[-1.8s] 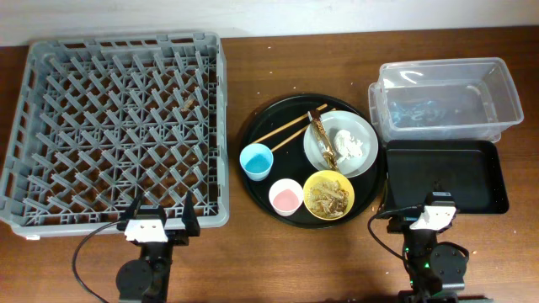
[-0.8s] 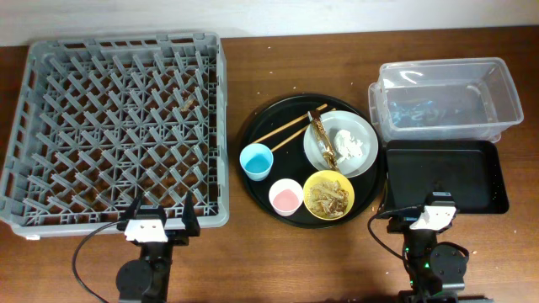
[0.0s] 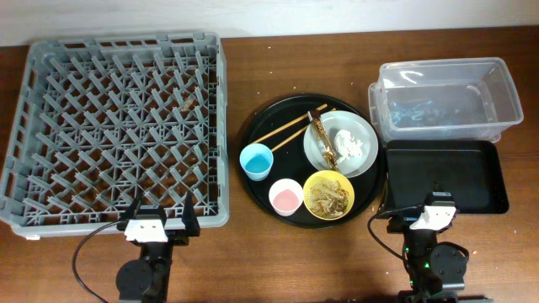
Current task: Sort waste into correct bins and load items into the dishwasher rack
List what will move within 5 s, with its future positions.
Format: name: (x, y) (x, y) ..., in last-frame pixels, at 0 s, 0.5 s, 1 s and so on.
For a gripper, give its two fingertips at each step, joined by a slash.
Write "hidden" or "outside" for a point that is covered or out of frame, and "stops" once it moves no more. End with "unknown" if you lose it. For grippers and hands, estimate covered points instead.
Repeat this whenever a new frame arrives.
crumpled white napkin: (348, 146) (348, 146) (348, 146) (348, 146) (356, 134) (376, 104) (396, 74) (406, 81) (408, 113) stops
gold wrapper: (323, 141) (323, 141) (323, 141) (323, 141) (323, 141) (323, 141) (323, 141) (339, 132) (367, 118) (446, 104) (446, 104)
robot's left gripper: (143, 193)/(188, 192) (143, 193)/(188, 192) (143, 193)/(188, 192) (143, 193)/(188, 192) (151, 183)/(197, 189) (167, 129)/(211, 133) (188, 137)/(227, 139) stops
robot's right gripper: (388, 181)/(433, 182) (388, 181)/(433, 182) (388, 181)/(433, 182) (388, 181)/(433, 182) (379, 179)/(423, 176) (360, 128)/(399, 129) (350, 149)/(350, 149) (379, 97)/(405, 103) (342, 120)/(342, 120) (409, 70)/(433, 83) (300, 195)/(315, 189)

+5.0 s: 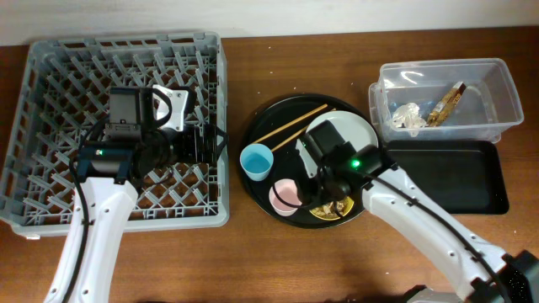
pink cup: (286, 197) (283, 160) (235, 132) (143, 159) (101, 183) (105, 177) stops
blue cup: (256, 162) (256, 162) (256, 162) (256, 162) (256, 162) (256, 162) (256, 162) (262, 154) (254, 141) (234, 125) (230, 105)
robot's left gripper: (189, 136)/(227, 138) (187, 120)/(218, 116) (234, 126)/(231, 130) (166, 134)/(179, 121) (88, 192)/(109, 172) (75, 165)/(97, 145) (89, 184)/(118, 162) (123, 132)/(163, 115) (181, 100)/(189, 94) (242, 120)/(245, 123) (238, 111)/(243, 116)
robot's right gripper: (300, 195)/(315, 189) (301, 154)/(301, 154) (240, 113)/(240, 113) (289, 129)/(311, 126) (304, 137)/(333, 133) (306, 137)/(334, 133) (306, 138)/(335, 134) (265, 155)/(281, 149) (267, 103)/(267, 102) (239, 101)/(239, 101) (248, 109)/(246, 74)

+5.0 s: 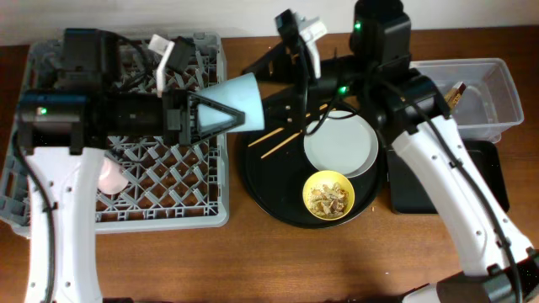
blue cup: (230, 105) (175, 152) (151, 172) stops
yellow bowl: (328, 195) (328, 195) (328, 195) (328, 195) (328, 195) (328, 195) (328, 195) (328, 195) (328, 195) (328, 195) (395, 159)
food scraps: (328, 199) (328, 199) (328, 199) (328, 199) (328, 199) (328, 199) (328, 199) (328, 199) (328, 199) (328, 199) (401, 169)
robot's left gripper: (238, 111)/(243, 116) (142, 177)/(170, 166) (135, 183)/(168, 169) (146, 115)/(185, 106) (144, 116)/(188, 114) stops
robot's right gripper: (248, 109)/(246, 74) (296, 122)/(331, 120) (294, 129)/(330, 125) (313, 142)/(337, 139) (299, 165)/(318, 159) (294, 162)/(320, 154) (292, 162)/(321, 153) (288, 163)/(323, 152) (297, 190)/(323, 181) (307, 203)/(307, 203) (381, 125)/(381, 125)

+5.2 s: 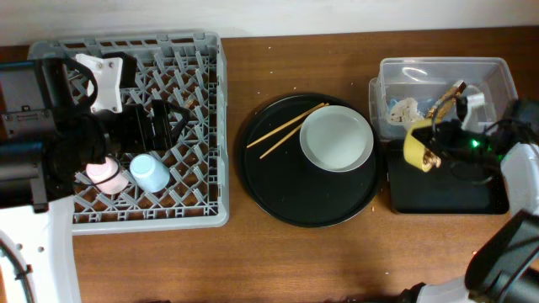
yellow bowl: (422, 145) (429, 147) (426, 157) (370, 166) (313, 174) (291, 178) (291, 178) (291, 178) (291, 178) (291, 178) (293, 182)
food scraps: (430, 157) (429, 178) (426, 178) (427, 177) stops
robot's left gripper: (145, 116)/(189, 114) (145, 116)/(189, 114) (145, 116)/(189, 114) (145, 116)/(189, 114) (145, 116)/(189, 114) (145, 116)/(189, 114) (145, 116)/(189, 114) (145, 116)/(189, 114) (153, 105)/(194, 107) (243, 137)/(282, 145) (268, 181)/(273, 182)
robot's right gripper: (411, 132)/(412, 132) (430, 140)/(430, 140) (428, 146)/(428, 146) (333, 160)/(333, 160) (271, 196)/(284, 183) (292, 157)/(335, 131) (398, 176)/(458, 166) (367, 184)/(411, 181) stops

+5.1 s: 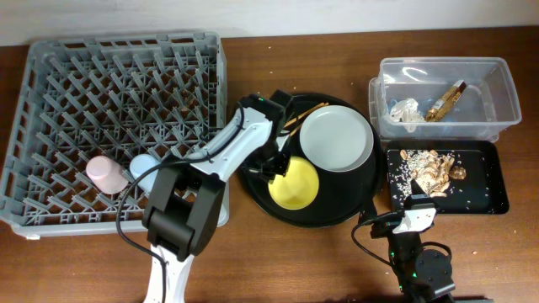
yellow bowl: (293, 183) hidden (121, 104) (134, 117) (148, 128) (158, 137) (158, 137) (158, 137) (158, 137) hidden hidden
pale grey plate: (336, 139) (336, 139) (336, 139) (336, 139) (336, 139) (336, 140) (302, 135) (168, 84) (93, 92) (105, 111) (109, 116)
robot's left gripper: (272, 182)/(273, 182) (157, 103)/(157, 103) (109, 105)/(109, 105) (121, 125)/(123, 125) (172, 127)/(203, 120) (298, 143)/(322, 144) (293, 159)/(293, 159) (97, 86)/(97, 86) (81, 98)/(81, 98) (115, 99)/(153, 106) (271, 115)/(295, 128)

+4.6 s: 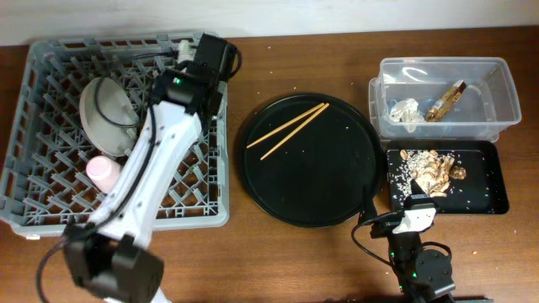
wooden chopstick: (286, 125) (281, 129) (277, 134) (276, 134) (276, 134) (275, 134) (265, 136) (215, 130) (206, 125) stops
wooden chopstick: (295, 131) (292, 137) (290, 142) (246, 119) (208, 120) stops
robot's left gripper: (160, 99)/(201, 102) (276, 126)/(296, 140) (284, 150)/(284, 150) (208, 107)/(208, 107) (203, 121)/(219, 120) (270, 117)/(283, 121) (275, 137)/(275, 137) (206, 110)/(206, 110) (159, 103)/(210, 98) (58, 155)/(134, 142) (50, 203)/(103, 168)

